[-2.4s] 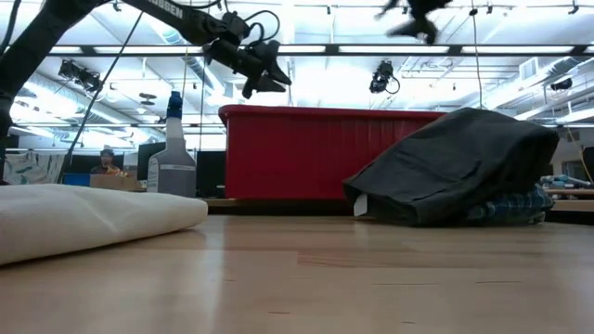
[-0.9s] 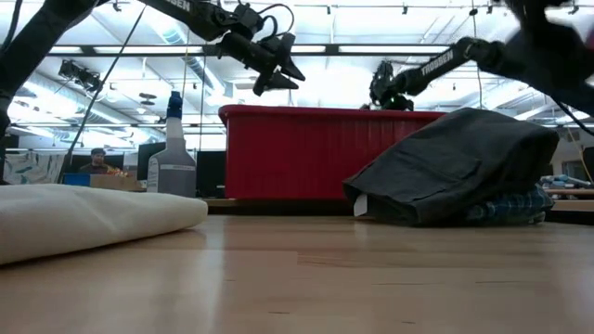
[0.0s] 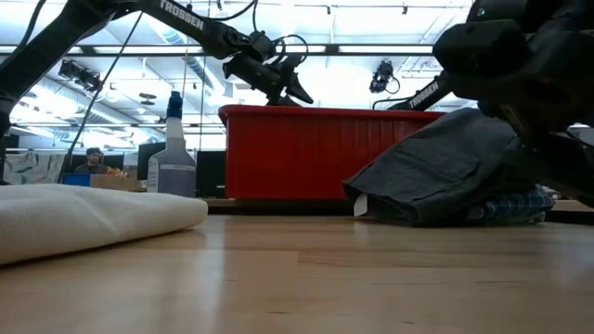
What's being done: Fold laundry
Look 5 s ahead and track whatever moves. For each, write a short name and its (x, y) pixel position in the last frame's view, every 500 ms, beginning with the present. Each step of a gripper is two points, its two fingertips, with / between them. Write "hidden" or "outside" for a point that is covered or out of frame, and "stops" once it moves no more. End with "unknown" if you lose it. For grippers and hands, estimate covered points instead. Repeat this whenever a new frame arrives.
black folded garment: hidden hidden hidden hidden (392, 37) (421, 76) (459, 125) (473, 145) (455, 158) stops
robot's left gripper: (307, 111)/(313, 102) (304, 100)/(309, 91) (286, 93)/(292, 85) (279, 96)/(284, 88) (279, 78)/(284, 70) (284, 81)/(289, 73) (284, 81)/(288, 73) (295, 71)/(298, 63) (303, 69)/(306, 59) (327, 52)/(329, 40) (381, 105)/(384, 91)
robot's right gripper: (340, 184)/(356, 196) (343, 188)/(345, 191) (343, 127)/(344, 130) (350, 50)/(351, 54) (379, 2)/(379, 9) (435, 119)/(442, 128) (426, 95)/(446, 104) (425, 64)/(431, 89) (432, 160)/(442, 157) (413, 82)/(429, 91) (435, 98)/(455, 114)

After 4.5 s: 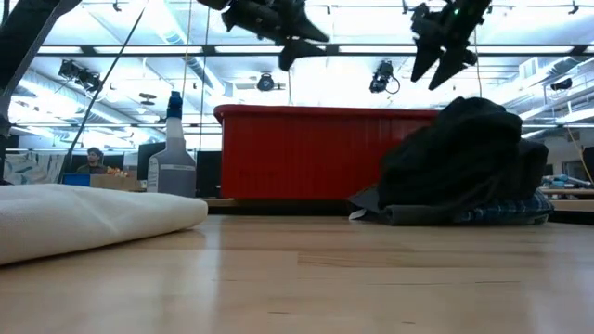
black folded garment: (455, 154) (455, 154) (454, 154) (451, 153) (449, 151) (448, 148) (448, 144) (453, 136) (456, 126) (450, 112) (444, 97)
robot's left gripper: (327, 52)/(329, 40) (381, 105)/(384, 91) (410, 119)/(412, 103) (404, 178)/(412, 171) (400, 186)/(408, 180) (409, 181)/(417, 174) (372, 149)/(376, 140) (388, 100)/(384, 83) (392, 135)/(392, 122) (335, 120)/(342, 115) (360, 132)/(365, 120)
robot's right gripper: (413, 82)/(429, 91) (435, 98)/(455, 114) (452, 61)/(475, 92) (474, 100)/(506, 126) (443, 107)/(478, 136) (411, 128)/(443, 150) (431, 137)/(437, 141) (438, 109)/(440, 112) (454, 116)/(456, 119) (451, 109)/(453, 113) (436, 74)/(437, 79)

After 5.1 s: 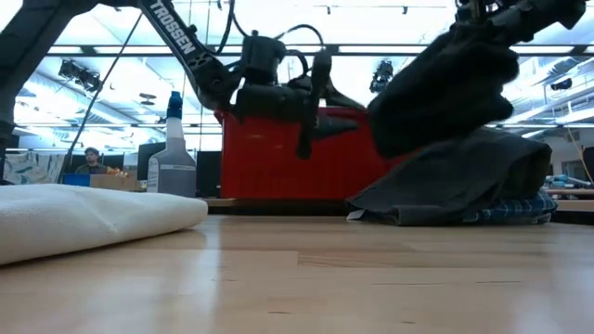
black folded garment: (443, 95) (408, 71) (407, 60) (405, 50) (404, 53) (403, 56) (403, 59) (404, 60) (410, 68) (435, 102) (458, 149)
robot's left gripper: (360, 122)/(365, 105) (352, 96)/(350, 65) (355, 87)/(352, 56) (360, 79)/(357, 48) (371, 61)/(371, 38) (371, 51)/(371, 47) (372, 58)/(372, 52) (373, 62)/(373, 49) (373, 69)/(374, 53) (375, 115)/(381, 101) (358, 138)/(368, 118)
robot's right gripper: (432, 65)/(433, 70) (409, 45)/(409, 51) (409, 36)/(409, 42) (408, 25)/(407, 30) (406, 14)/(405, 20) (406, 25)/(405, 31) (405, 28)/(405, 33) (405, 27)/(405, 33) (408, 34)/(408, 40) (424, 78)/(426, 83) (452, 143)/(457, 147)

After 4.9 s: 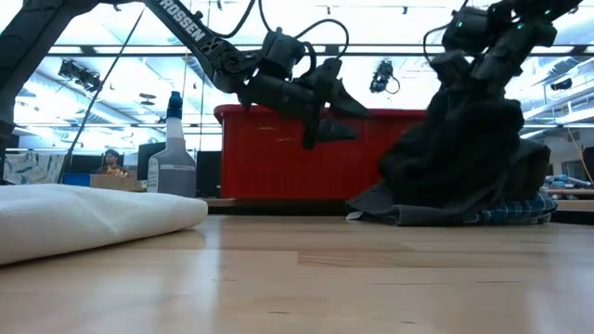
black folded garment: (455, 148) (471, 150) (478, 150) stops
robot's left gripper: (360, 136)/(371, 116) (354, 123)/(363, 103) (353, 121)/(362, 101) (353, 121)/(362, 101) (353, 121)/(362, 102) (353, 116)/(362, 95) (322, 82)/(331, 61) (299, 70)/(307, 57) (268, 66)/(273, 58) (221, 110)/(227, 100) (204, 142)/(211, 131)
robot's right gripper: (446, 134)/(449, 138) (465, 143)/(486, 155) (461, 135)/(482, 146) (460, 134)/(481, 146) (467, 135)/(489, 146) (475, 103)/(499, 113) (470, 56)/(490, 69) (506, 27)/(526, 46) (509, 22)/(526, 46) (493, 30)/(504, 59) (496, 42)/(506, 73)

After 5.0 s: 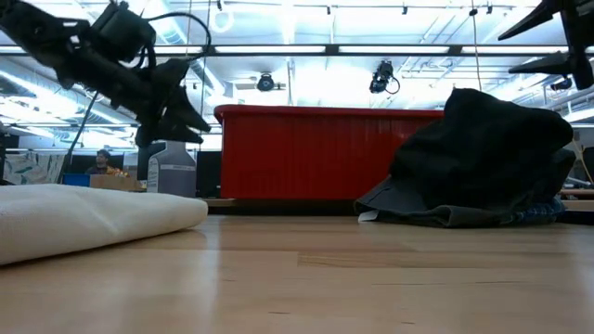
robot's left gripper: (204, 142)/(211, 131) (199, 153)/(206, 142) (230, 101)/(233, 86) (296, 103)/(301, 85) (351, 117)/(359, 97) (356, 124)/(367, 99) (349, 128)/(360, 104) stops
robot's right gripper: (496, 42)/(506, 73) (496, 42)/(505, 73) (471, 41)/(480, 73) (434, 74)/(452, 95) (468, 72)/(489, 88) (511, 83)/(535, 96) (471, 89)/(493, 101) (455, 88)/(480, 100) (446, 83)/(481, 95) stops

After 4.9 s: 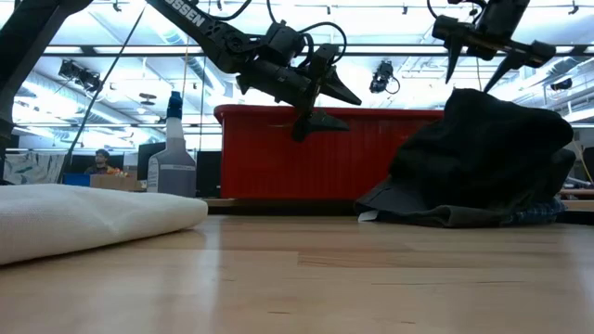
robot's left gripper: (349, 127)/(360, 103) (349, 128)/(360, 103) (349, 128)/(360, 103) (350, 127)/(361, 103) (358, 110)/(368, 81) (313, 48)/(318, 18) (241, 14)/outside (197, 31)/(208, 9) (144, 24)/(158, 7) (144, 92)/(161, 73) (141, 147)/(160, 127)
robot's right gripper: (446, 84)/(481, 96) (446, 90)/(478, 99) (444, 87)/(470, 97) (457, 66)/(479, 78) (474, 45)/(495, 60) (476, 44)/(499, 59) (477, 45)/(500, 59) (477, 45)/(501, 59) (469, 58)/(490, 74) (462, 82)/(481, 106) (465, 73)/(479, 101)

